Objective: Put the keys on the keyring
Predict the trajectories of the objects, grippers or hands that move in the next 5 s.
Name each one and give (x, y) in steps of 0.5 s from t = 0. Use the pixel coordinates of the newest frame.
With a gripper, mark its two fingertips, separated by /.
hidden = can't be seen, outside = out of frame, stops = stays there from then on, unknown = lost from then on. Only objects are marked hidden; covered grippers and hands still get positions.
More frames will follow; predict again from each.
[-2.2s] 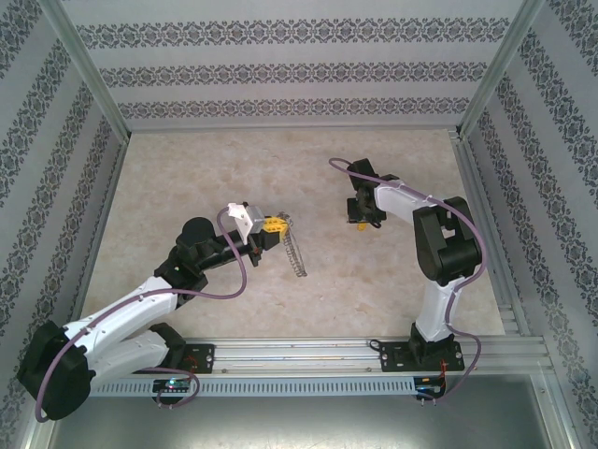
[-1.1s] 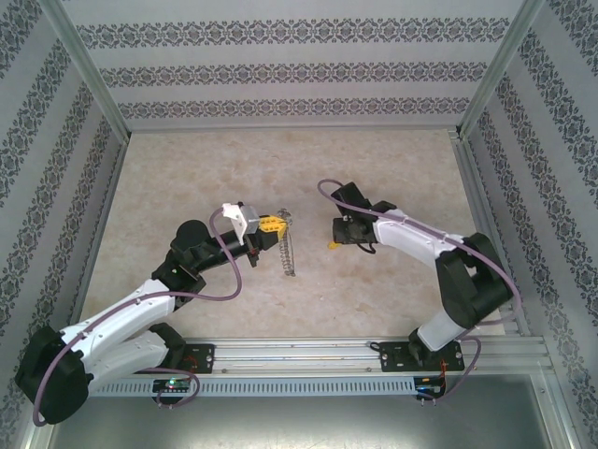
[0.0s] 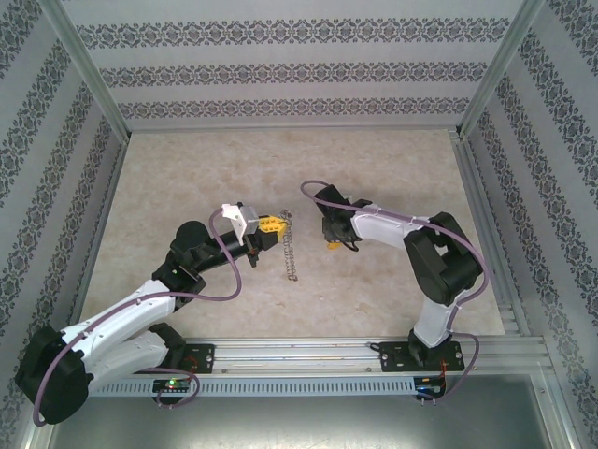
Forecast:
large metal keyring with small rings: (289, 246) (289, 246) (289, 245) (290, 246) (299, 250) (308, 258) (311, 255) (313, 252) (315, 255) stops
key with yellow tag: (334, 244) (337, 241) (339, 238) hidden (325, 224) (330, 232) (327, 234) (323, 237) stops
robot's left gripper: (285, 224)/(286, 225) (285, 225)/(285, 225) (285, 224)/(285, 224) (287, 226)/(287, 226) (297, 234)/(298, 235) (308, 241)/(308, 241) (312, 239)/(312, 239) stops
robot's right gripper: (335, 232)/(344, 232) (338, 235)/(344, 235) (343, 235)/(343, 235) (337, 215)/(338, 215) (330, 207)/(330, 207) (330, 223)/(331, 222) (321, 232)/(321, 231) (324, 229)/(324, 229) (318, 234)/(319, 233) (317, 232)/(317, 231) (322, 226)/(323, 226)

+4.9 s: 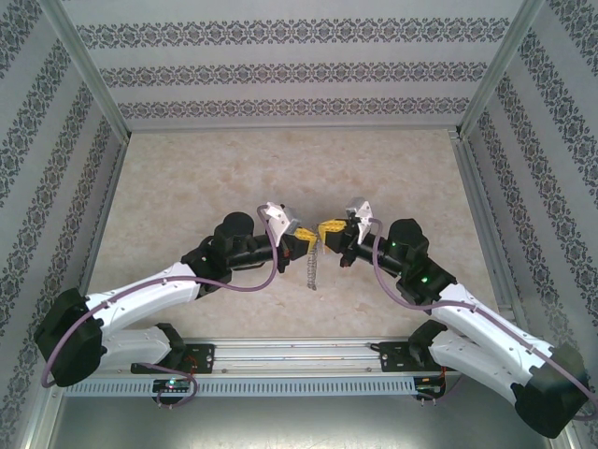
large metal keyring with small rings: (313, 258) (319, 253) (318, 255) (317, 258) (317, 256) (318, 254) (318, 254) (319, 254) (310, 236) (314, 244) (315, 243)
key with yellow tag: (322, 239) (326, 236) (323, 237) (320, 238) (322, 237) (325, 237) (325, 236) (326, 236) (315, 222) stops
robot's left gripper: (315, 239)/(315, 239) (316, 235)/(316, 236) (316, 235)/(316, 236) (316, 235)/(316, 236) (316, 234)/(316, 234) (316, 233)/(316, 234) (316, 233)/(316, 234) (317, 234)/(317, 235) (309, 216)/(309, 216) stops
robot's right gripper: (320, 227)/(320, 227) (325, 227)/(326, 226) (327, 229)/(327, 229) (318, 233)/(318, 232) (319, 229)/(320, 228) (325, 228)/(325, 227) (326, 231)/(331, 224) (336, 224)/(343, 216) (335, 214)/(341, 206) (323, 217)/(327, 210) (313, 218)/(315, 213)

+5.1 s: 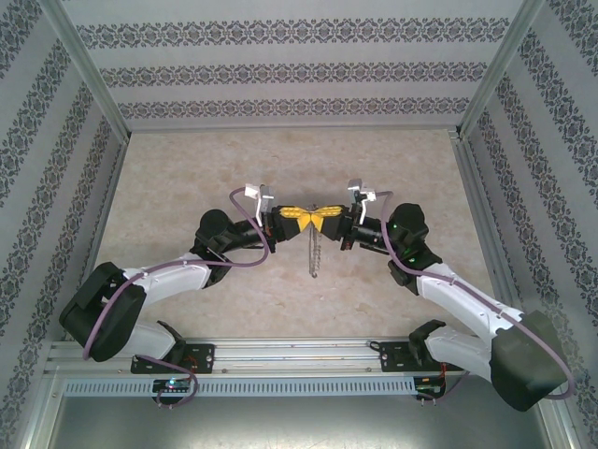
large metal keyring with small rings: (315, 241) (316, 227) (309, 228) (308, 217) (311, 202) (312, 201) (308, 198) (301, 194) (302, 199) (305, 201) (309, 200)
key with yellow tag: (317, 224) (323, 216) (323, 210) (322, 199) (317, 187) stops
robot's left gripper: (310, 216)/(310, 216) (291, 190)/(301, 208) (275, 162)/(301, 185) (276, 146)/(298, 164) (283, 147)/(295, 159) (295, 161)/(296, 164) (297, 165)/(299, 167) (304, 169)/(305, 171) (305, 172)/(306, 172) (306, 176)/(306, 176) (301, 170)/(301, 170)
robot's right gripper: (312, 217)/(313, 215) (322, 211)/(322, 210) (323, 200)/(323, 200) (320, 190)/(320, 190) (314, 178)/(314, 177) (312, 171)/(312, 171) (309, 171)/(309, 171) (308, 171)/(308, 170) (307, 171)/(307, 171) (323, 170)/(327, 167) (323, 190)/(332, 186)

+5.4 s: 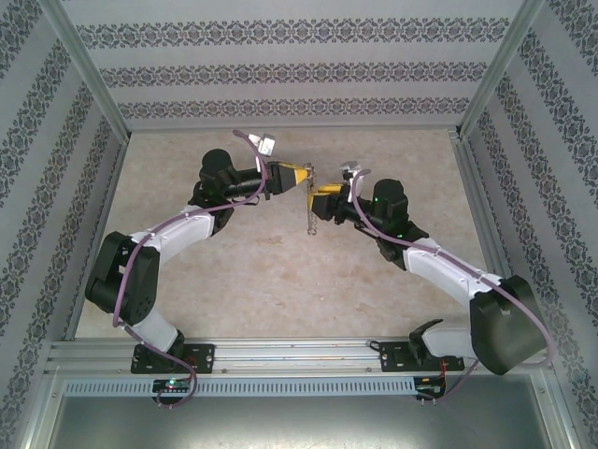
large metal keyring with small rings: (311, 199) (307, 200) (310, 198) (304, 195) (301, 193) (303, 192) (304, 193) (305, 193) (306, 193) stops
robot's right gripper: (309, 195)/(319, 190) (308, 189)/(316, 185) (311, 191)/(312, 191) (306, 195)/(306, 195) (301, 193)/(303, 191) (327, 191)/(334, 186) (322, 156)/(326, 156) (317, 153)/(319, 153) (313, 160)/(315, 160) stops

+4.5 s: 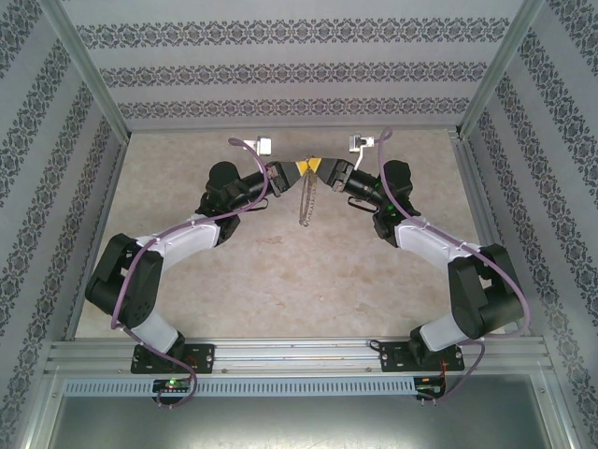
robot's left gripper: (306, 164)/(306, 164) (306, 164)/(308, 165) (291, 154)/(298, 159) (304, 165)/(306, 169) (308, 171)/(310, 174) (313, 173)/(315, 175) (314, 173)/(314, 173) (312, 173)/(312, 173) (315, 170)/(315, 170) stops
robot's right gripper: (310, 162)/(311, 162) (312, 162)/(312, 162) (319, 166)/(319, 166) (317, 171)/(317, 171) (317, 172)/(317, 171) (317, 171)/(317, 171) (317, 170)/(317, 169) (338, 178)/(345, 175) (321, 191)/(331, 186) (318, 183)/(325, 178) (316, 187)/(316, 186)

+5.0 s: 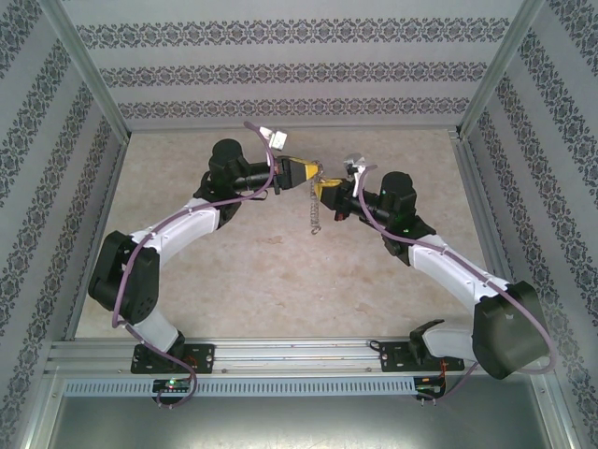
large metal keyring with small rings: (316, 198) (305, 195) (305, 194) (305, 193) (306, 192) (309, 193) (308, 193) (307, 193) (307, 193) (314, 190) (318, 193)
robot's left gripper: (316, 168)/(316, 168) (314, 168)/(314, 168) (312, 169)/(312, 169) (311, 166)/(311, 166) (310, 163)/(310, 163) (311, 164)/(311, 164) (311, 164)/(311, 164) (311, 163)/(311, 163) (310, 162)/(310, 162) (301, 158)/(304, 161) (300, 152)/(303, 157)
robot's right gripper: (315, 187)/(316, 186) (306, 189)/(307, 188) (303, 187)/(303, 187) (328, 182)/(334, 177) (327, 162)/(330, 161) (317, 158)/(320, 157) stops

